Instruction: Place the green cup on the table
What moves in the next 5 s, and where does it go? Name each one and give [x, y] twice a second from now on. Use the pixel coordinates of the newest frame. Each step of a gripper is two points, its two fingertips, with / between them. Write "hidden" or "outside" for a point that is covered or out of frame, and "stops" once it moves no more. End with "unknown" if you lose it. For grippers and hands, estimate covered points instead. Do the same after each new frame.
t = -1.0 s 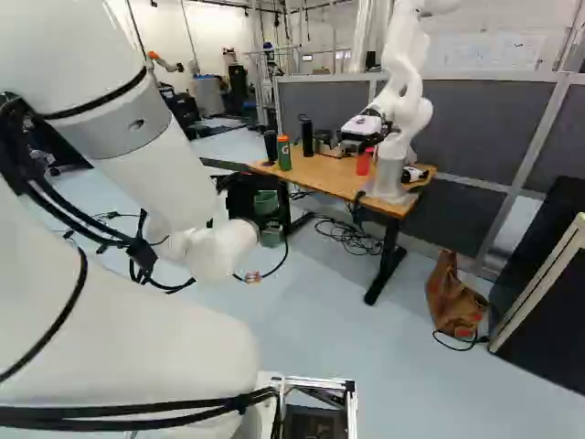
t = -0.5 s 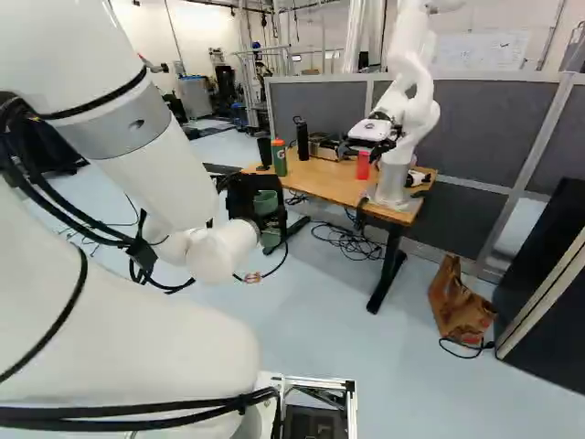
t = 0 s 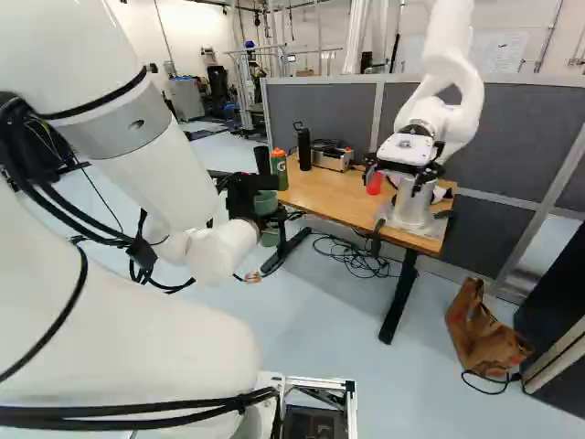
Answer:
green cup: [269, 219] [269, 214] [274, 201] [280, 191] [288, 187] [295, 185] [301, 185] [305, 186] stops
left gripper: [265, 201]/[284, 214] [267, 196]/[287, 210] [271, 183]/[290, 197] [278, 174]/[297, 186] [285, 172]/[303, 183] [292, 171]/[309, 181] [299, 170]/[316, 182] [304, 167]/[323, 185] [309, 165]/[329, 186] stops
right gripper: [365, 185]/[413, 196] [381, 215]/[445, 235] stops

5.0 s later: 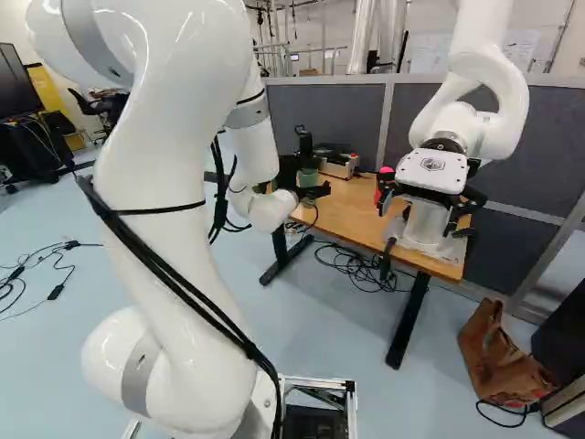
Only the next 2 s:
left gripper: [312, 164]/[330, 189] [313, 166]/[329, 193] [312, 166]/[327, 193] [305, 166]/[320, 196] [295, 170]/[311, 202]

